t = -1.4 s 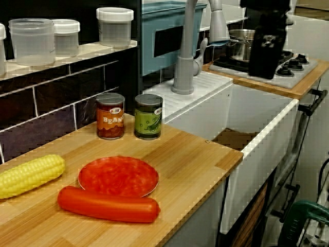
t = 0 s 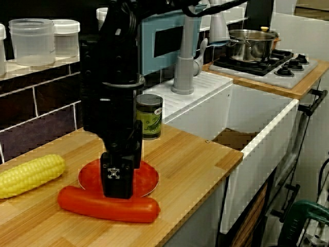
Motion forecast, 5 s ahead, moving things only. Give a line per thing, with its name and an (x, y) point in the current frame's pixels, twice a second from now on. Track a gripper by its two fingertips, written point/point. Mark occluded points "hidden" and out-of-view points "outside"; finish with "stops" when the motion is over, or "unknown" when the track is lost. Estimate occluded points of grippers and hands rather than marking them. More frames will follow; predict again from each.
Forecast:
red toy sausage: (108, 206) (108, 206) (108, 206) (108, 206) (107, 206) (110, 195) (115, 176) (120, 157) (123, 152) (116, 156) (113, 157)
black robot gripper: (118, 197)/(129, 167) (117, 207)/(127, 176) (116, 217)/(126, 185) (115, 224)/(124, 193) (114, 223)/(120, 200) (116, 211)/(122, 192) (121, 193)/(127, 174) (126, 174)/(132, 156) (128, 169)/(134, 151) (122, 173)/(128, 155) (118, 175)/(125, 157)

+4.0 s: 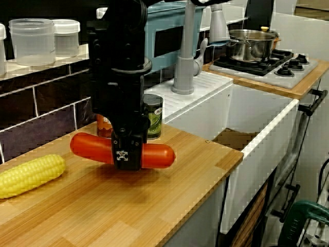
red toy sausage: (123, 152) (116, 156) (113, 157) (113, 154) (121, 144) (129, 135) (128, 142) (128, 149) (127, 156) (133, 169) (136, 177)
black robot gripper: (128, 169)/(134, 151) (122, 173)/(128, 155) (118, 175)/(125, 157) (117, 172)/(124, 154) (125, 161)/(133, 144) (133, 152)/(141, 135) (132, 158)/(140, 141) (132, 164)/(139, 148) (131, 171)/(138, 154) (133, 176)/(142, 153) (130, 173)/(142, 148)

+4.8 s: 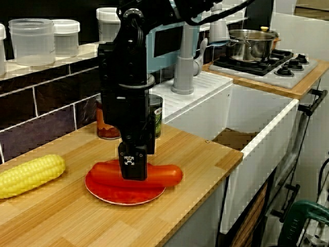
black robot gripper: (135, 179)/(145, 152) (124, 163)/(139, 141) (113, 147)/(132, 129) (106, 134)/(128, 121) (117, 133)/(133, 125) (126, 132)/(133, 129) (135, 130)/(139, 128) (143, 128)/(147, 125) (157, 127)/(161, 125) (170, 126)/(174, 123) (180, 119)/(183, 117)

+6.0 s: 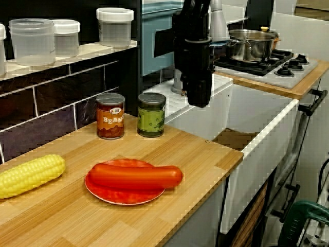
black robot gripper: (198, 106)/(202, 104) (191, 99)/(194, 97) (185, 96)/(188, 94) (177, 92)/(181, 90) (169, 89)/(172, 87) (161, 85)/(164, 83) (154, 84)/(157, 81) (151, 85)/(154, 83) (148, 87)/(150, 85) (142, 89)/(144, 87) (136, 92)/(138, 89)

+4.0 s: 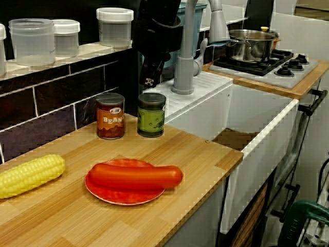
green can: (151, 115) (151, 115) (151, 115) (151, 115) (151, 115) (151, 115) (157, 115) (170, 114) (184, 114) hidden hidden
black robot gripper: (148, 87)/(150, 85) (142, 89)/(144, 87) (136, 92)/(138, 89) (130, 94)/(132, 92) (128, 97)/(131, 95) (127, 100)/(130, 98) (133, 103)/(135, 101) (147, 105)/(150, 102) (161, 107)/(164, 104) (160, 106)/(163, 104) (159, 106)/(161, 103)

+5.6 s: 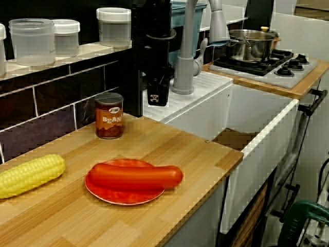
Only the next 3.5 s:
black robot gripper: (157, 105)/(159, 103) (152, 114)/(161, 106) (147, 122)/(162, 109) (150, 128)/(160, 118) (153, 133)/(157, 128) (157, 135)/(158, 132) (161, 135)/(162, 131) (165, 134)/(164, 131)

